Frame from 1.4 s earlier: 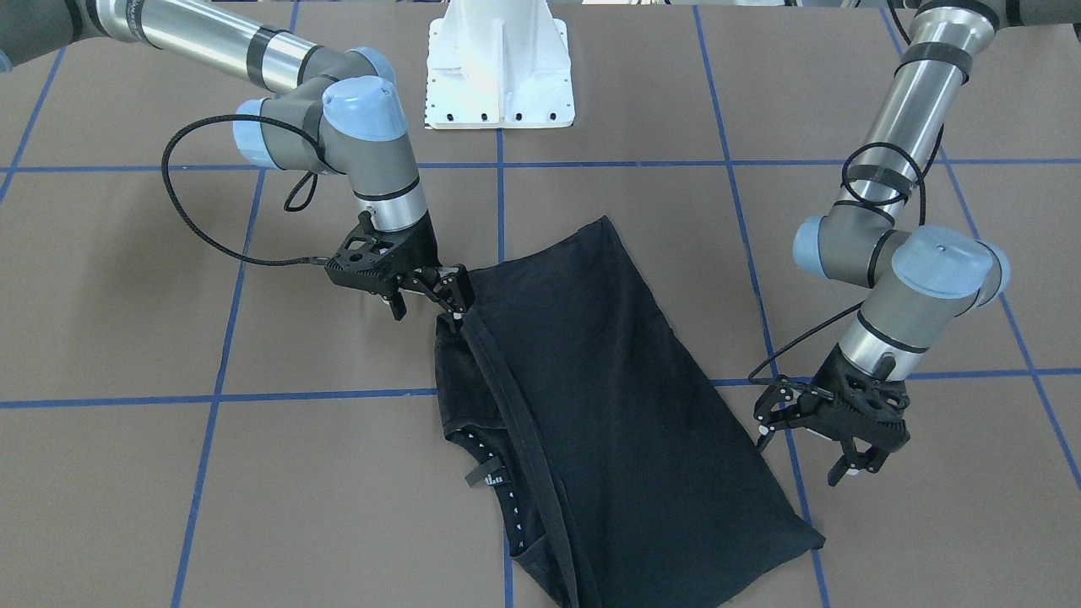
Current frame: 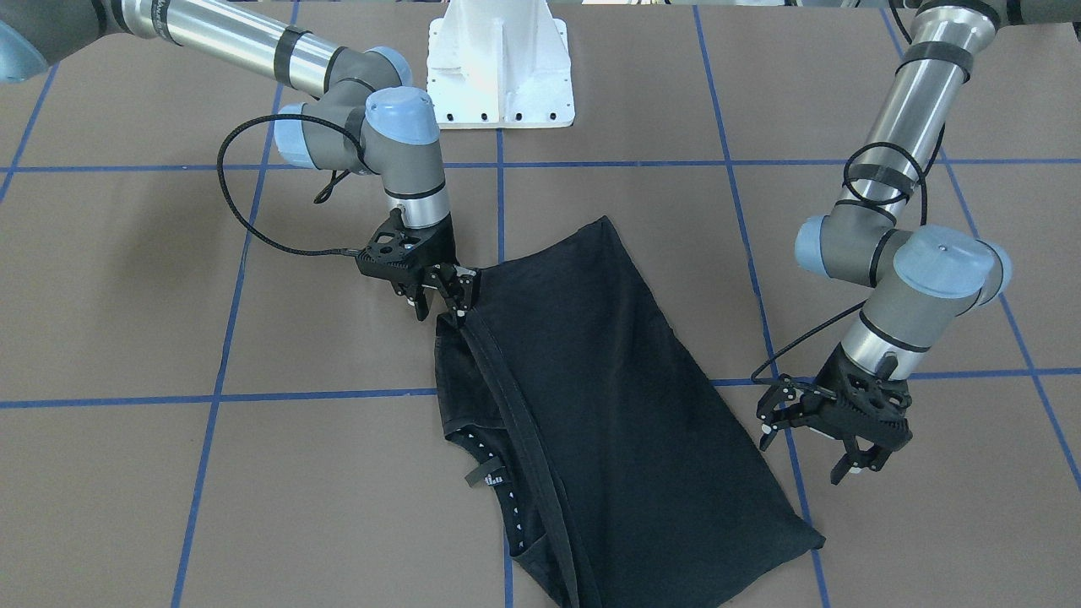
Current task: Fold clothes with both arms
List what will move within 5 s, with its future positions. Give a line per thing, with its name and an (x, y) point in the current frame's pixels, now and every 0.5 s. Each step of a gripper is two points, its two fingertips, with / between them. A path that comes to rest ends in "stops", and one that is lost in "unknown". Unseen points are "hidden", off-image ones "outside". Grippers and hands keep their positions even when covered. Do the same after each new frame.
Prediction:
dark t-shirt: (605, 441) (605, 441) (606, 441) (601, 433) (588, 414) (578, 399) stops
robot's right gripper: (459, 326)/(426, 318) (457, 325)/(435, 320) (451, 321)/(451, 321) (455, 282)/(455, 282) (470, 225)/(469, 225) (474, 231)/(447, 230) (490, 263)/(430, 259) (515, 317)/(455, 307) (500, 328)/(443, 318) (514, 327)/(456, 318) (514, 330)/(458, 321)

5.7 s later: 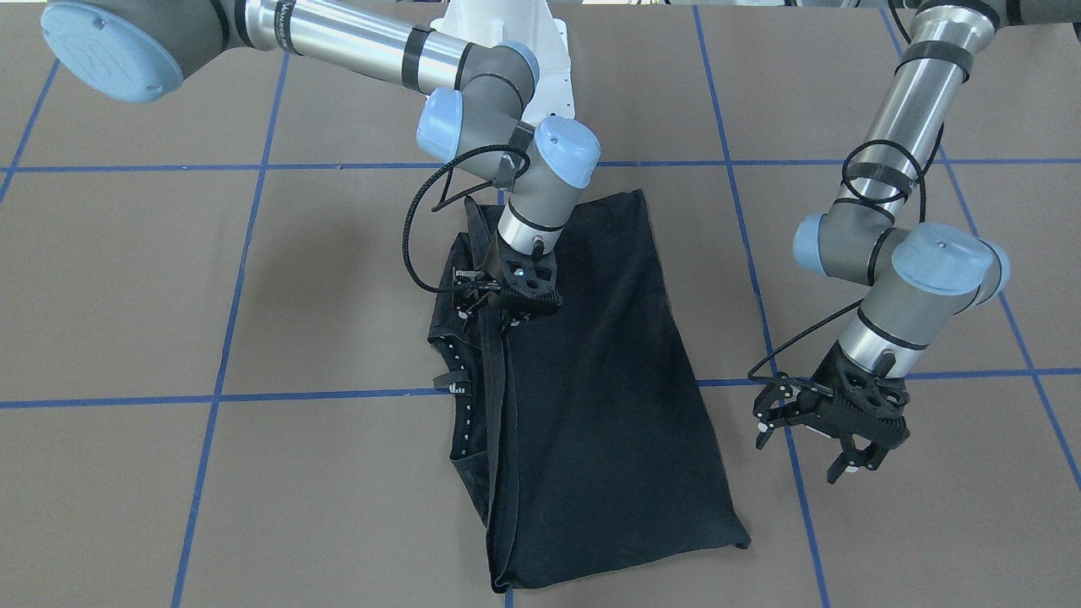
robot's right gripper: (499, 333)/(465, 328) (462, 330)/(429, 328) (422, 308)/(387, 307) (479, 276)/(438, 277) (500, 232)/(465, 234) (500, 217)/(467, 221) (489, 216)/(463, 220) (474, 222)/(463, 224) (454, 230)/(453, 230) (415, 211)/(411, 211) (446, 215)/(402, 218)

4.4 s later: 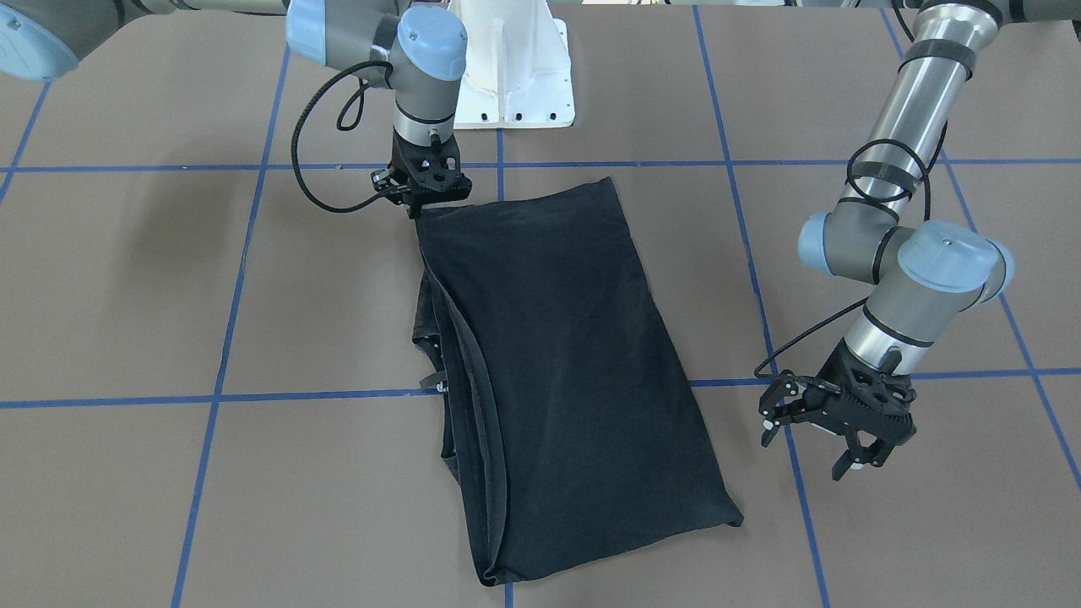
robot's right gripper: (416, 215)/(413, 215) (440, 210)/(404, 211) (481, 268)/(421, 272) (504, 355)/(442, 356) (489, 380)/(428, 380) (494, 380)/(433, 379) (499, 373)/(438, 372) (493, 372)/(433, 372) (474, 381)/(413, 383) (404, 399)/(340, 402) (406, 377)/(337, 382)

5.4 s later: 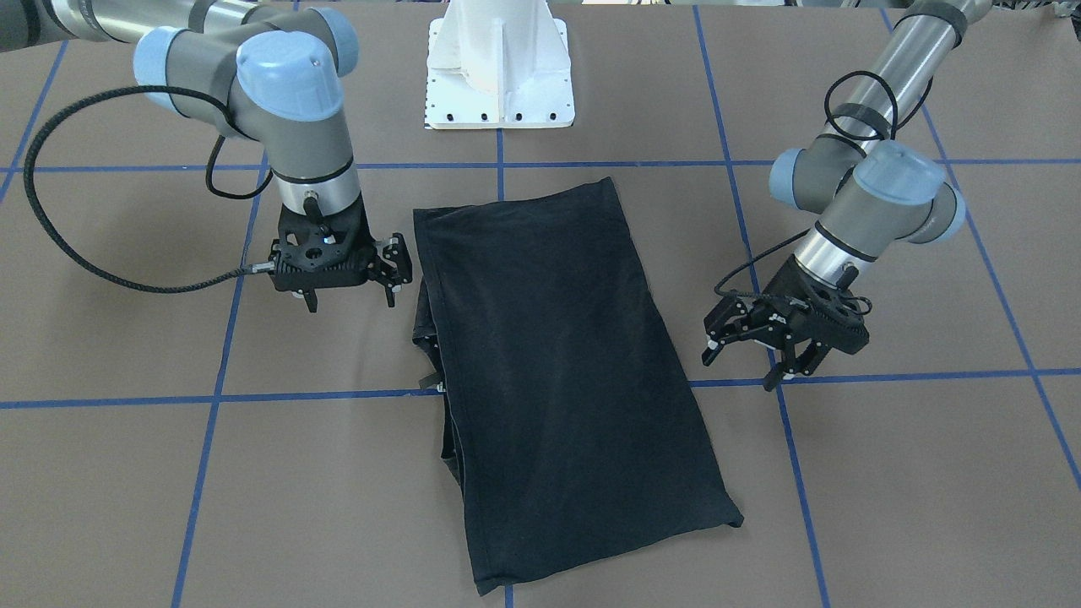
robot's left gripper: (763, 389)/(707, 365) (696, 267)/(650, 246) (650, 201)/(610, 186) (617, 194)/(582, 184) (611, 195)/(579, 188) (603, 196)/(586, 193) (595, 195)/(595, 194) stops
robot's right gripper: (390, 306)/(320, 311) (382, 263)/(316, 270) (381, 261)/(316, 268) (381, 261)/(316, 268) (381, 261)/(316, 269) (381, 261)/(316, 269) (391, 257)/(328, 263) (431, 245)/(375, 244) (457, 269)/(407, 265) (458, 271)/(415, 269) (455, 273)/(419, 271)

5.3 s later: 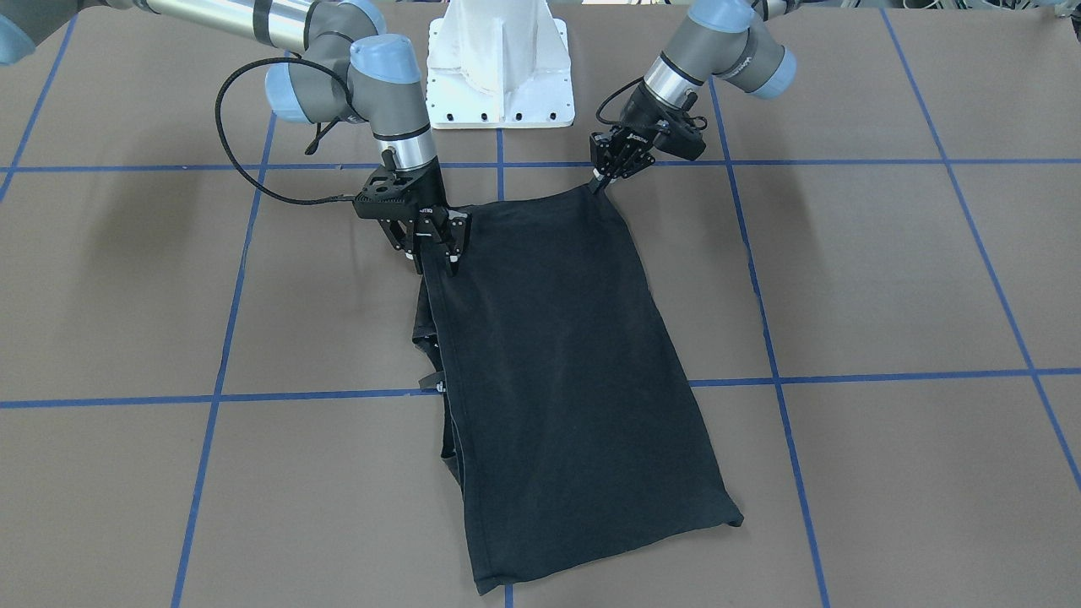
dark t-shirt: (561, 387) (561, 387) (562, 387) (547, 364) (525, 330) (513, 309) (505, 301) (504, 324) (503, 348) (503, 356) (503, 359)
robot's left gripper: (594, 193)/(593, 193) (594, 193)/(593, 193) (594, 192)/(593, 192) (589, 179)/(589, 179) (589, 135)/(588, 134) (580, 127)/(579, 127) (570, 167)/(569, 167) (593, 253)/(591, 253) (612, 334)/(611, 334) (615, 366)/(613, 366) (611, 389)/(609, 389)
robot's right gripper: (455, 274)/(423, 272) (448, 275)/(432, 273) (441, 272)/(439, 272) (443, 236)/(441, 236) (450, 159)/(448, 159) (441, 154)/(439, 155) (413, 204)/(411, 204) (409, 253)/(407, 253) (414, 287)/(411, 287) (425, 329)/(423, 328) (413, 352)/(411, 352)

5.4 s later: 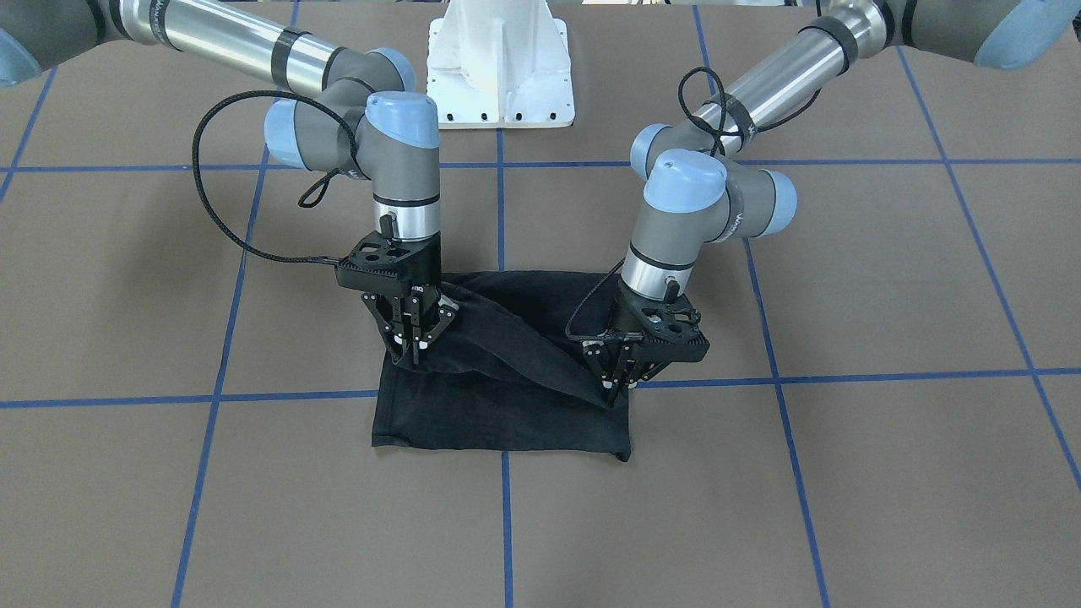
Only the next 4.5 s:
dark t-shirt: (503, 361) (503, 361) (503, 361) (503, 361) (503, 361) (503, 361) (502, 365) (498, 378) (494, 391) (493, 393)
robot's left gripper: (616, 399)/(610, 399) (649, 400)/(599, 394) (730, 388)/(665, 366) (743, 382)/(677, 358) (743, 382)/(678, 358) (744, 382)/(679, 358) (746, 382)/(681, 358) (751, 378)/(686, 355) stops
robot's right gripper: (419, 363)/(410, 361) (425, 377)/(379, 369) (464, 327)/(397, 322) (498, 299)/(442, 300) (516, 315)/(462, 320) (492, 341)/(455, 345) (432, 443)/(423, 444) (445, 496)/(426, 498) (499, 433)/(430, 440) (507, 382)/(444, 387)

